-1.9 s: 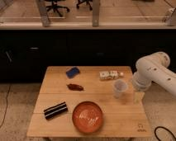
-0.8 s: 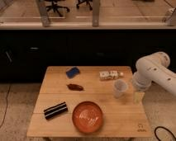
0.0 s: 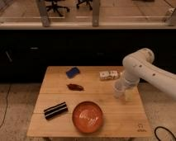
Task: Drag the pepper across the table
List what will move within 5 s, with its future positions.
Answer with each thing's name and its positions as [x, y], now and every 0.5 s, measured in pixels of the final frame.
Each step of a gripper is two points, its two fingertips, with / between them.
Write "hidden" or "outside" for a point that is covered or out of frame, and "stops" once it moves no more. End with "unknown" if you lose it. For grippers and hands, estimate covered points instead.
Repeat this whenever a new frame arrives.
robot's right gripper: [130, 97]/[124, 78] [123, 96]/[117, 77] [117, 95]/[109, 77] [111, 94]/[103, 76] [106, 92]/[97, 76] [102, 91]/[92, 75] [99, 90]/[90, 75] [98, 89]/[88, 74] [96, 88]/[86, 74] [94, 88]/[85, 74] [93, 87]/[83, 74]

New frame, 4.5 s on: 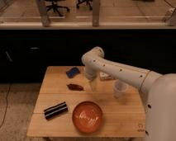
dark red pepper: [75, 87] [75, 87] [75, 87] [75, 87] [75, 87] [75, 87] [75, 87] [75, 87] [75, 87] [76, 88] [80, 88]
robot's right gripper: [94, 88]/[85, 74] [93, 87]/[83, 74] [91, 88]/[81, 75] [90, 88]/[80, 76] [88, 89]/[78, 77] [86, 89]/[77, 77] [85, 89]/[76, 77] [84, 88]/[75, 78] [82, 88]/[75, 80] [81, 87]/[76, 81] [85, 83]/[84, 82]

